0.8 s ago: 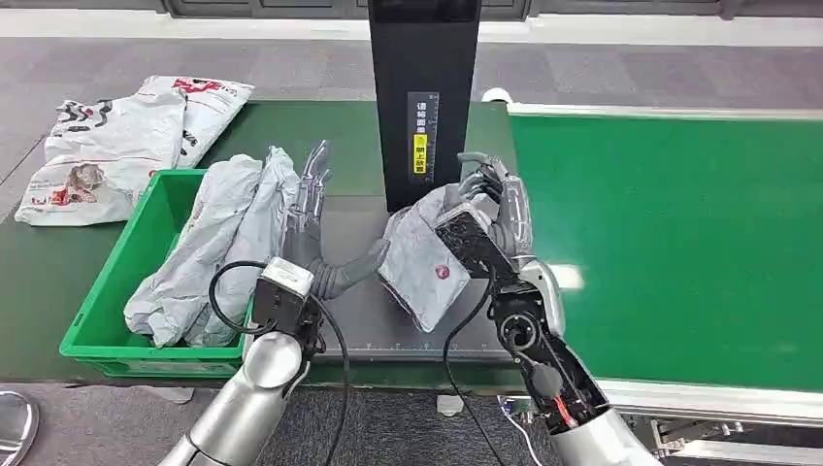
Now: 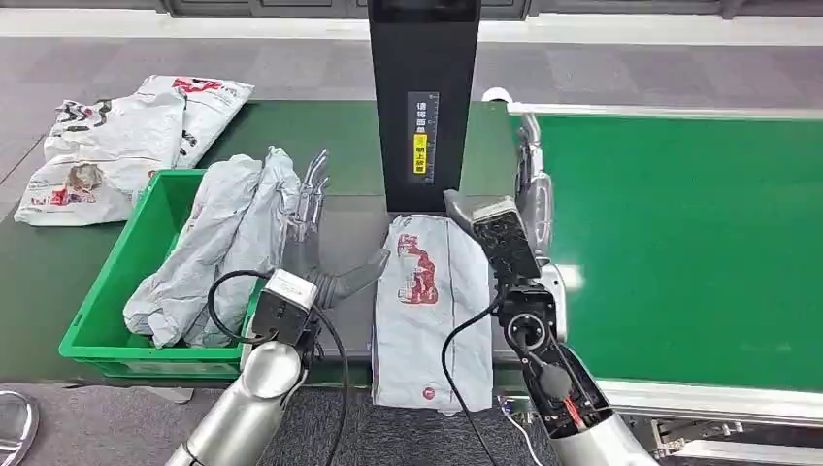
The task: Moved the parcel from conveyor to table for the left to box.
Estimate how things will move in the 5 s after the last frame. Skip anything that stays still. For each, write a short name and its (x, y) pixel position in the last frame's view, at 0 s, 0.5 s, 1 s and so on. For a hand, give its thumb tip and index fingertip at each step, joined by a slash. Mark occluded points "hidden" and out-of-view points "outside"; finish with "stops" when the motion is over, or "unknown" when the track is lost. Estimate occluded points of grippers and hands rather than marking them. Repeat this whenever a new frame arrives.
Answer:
white plastic parcel with red print: (433, 313) (433, 313) (433, 313) (432, 313) (431, 313) (430, 313) (431, 321) (432, 317) (430, 305) (432, 266) (417, 256)
left robot hand: (387, 252)/(324, 151) (398, 265)/(348, 167) (432, 295)/(408, 209) (444, 309)/(431, 236) (437, 310)/(424, 248) (430, 305)/(419, 266) (426, 305)/(414, 281) (424, 301)/(412, 275) (420, 283)/(409, 255) (408, 245)/(401, 209) (390, 236)/(383, 198)
right robot hand: (450, 194)/(529, 115) (554, 193)/(705, 110) (600, 186)/(783, 103) (614, 179)/(805, 97) (618, 172)/(807, 92) (617, 166)/(804, 84) (614, 162)/(798, 80) (614, 162)/(797, 80) (615, 162)/(799, 81) (619, 169)/(805, 91) (624, 178)/(813, 100)

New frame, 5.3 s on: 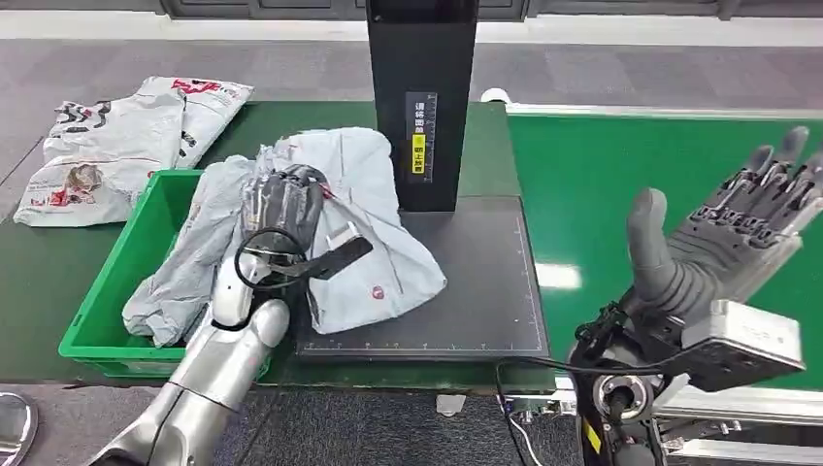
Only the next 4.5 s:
white plastic parcel with red print: (346, 230) (259, 197) (233, 206) (214, 216) (224, 235) (232, 250) stops
left robot hand: (324, 214)/(316, 174) (247, 203)/(234, 165) (221, 221)/(206, 183) (199, 234)/(179, 194) (193, 233)/(153, 176) (197, 231)/(141, 160) (288, 234)/(226, 147) (380, 245)/(317, 146) (385, 285)/(338, 202) (381, 309)/(337, 232)
right robot hand: (651, 191)/(821, 139) (660, 196)/(821, 145) (663, 198)/(821, 150) (667, 200)/(821, 154) (670, 203)/(821, 157) (672, 205)/(821, 159) (625, 213)/(759, 162) (562, 228)/(667, 173) (525, 264)/(608, 215) (510, 285)/(584, 239)

